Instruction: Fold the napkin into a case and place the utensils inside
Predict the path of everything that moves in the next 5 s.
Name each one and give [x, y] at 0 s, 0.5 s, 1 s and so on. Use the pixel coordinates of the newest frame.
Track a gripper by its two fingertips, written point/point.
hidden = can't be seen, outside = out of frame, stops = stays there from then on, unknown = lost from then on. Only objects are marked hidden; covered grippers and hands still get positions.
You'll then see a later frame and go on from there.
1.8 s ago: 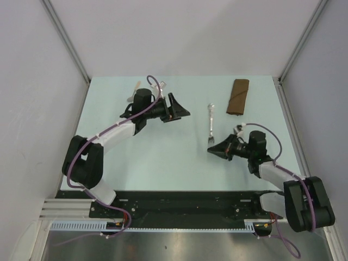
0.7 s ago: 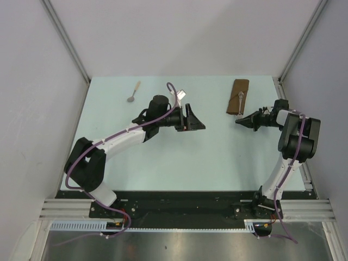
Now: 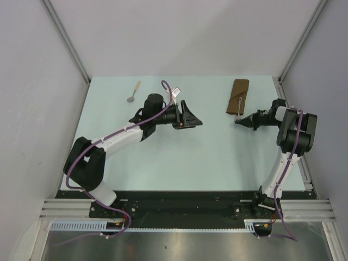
silver fork: [239, 109] [241, 101] [241, 95] stops
wooden-handled spoon: [134, 92] [134, 92] [134, 92] [134, 92] [134, 92] hidden hidden [134, 92] [135, 90] [148, 105] [180, 116]
robot's left gripper: [195, 125]/[202, 123] [195, 124]/[201, 121] [194, 124]/[200, 121] [194, 124]/[200, 121] [191, 124]/[198, 121] [155, 100]/[166, 97] [131, 107]/[140, 100] [129, 107]/[133, 99] [132, 100]/[132, 100] [147, 116]/[147, 116] [173, 130]/[173, 130]
robot's right gripper: [235, 122]/[235, 122] [236, 113]/[236, 113] [236, 108]/[236, 108] [236, 105]/[236, 105] [234, 104]/[235, 112] [219, 112]/[225, 119] [216, 129]/[223, 134] [218, 128]/[224, 133] [216, 129]/[223, 134] [191, 130]/[200, 135] [172, 125]/[179, 129]

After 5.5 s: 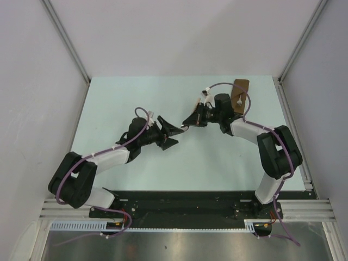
wooden-handled spoon: [191, 115] [191, 143] [189, 153] [187, 143] [185, 144] [193, 133] [215, 120] [232, 109] [231, 107] [232, 108] [236, 100]
robot's left gripper: [178, 140]/[183, 130] [185, 132]/[191, 127] [193, 134]/[193, 134] [187, 123]/[187, 123] [183, 123]/[183, 123] [177, 125]/[187, 120] [167, 122]/[181, 120] [169, 126]/[182, 125] stops
robot's right gripper: [183, 124]/[183, 124] [185, 157]/[185, 157] [183, 160]/[183, 160] [186, 156]/[188, 158] [189, 155]/[190, 156] [190, 154]/[190, 154] [231, 125]/[231, 125] [231, 119]/[231, 119] [230, 118]/[230, 118] [231, 117]/[231, 117] [234, 110]/[234, 110]

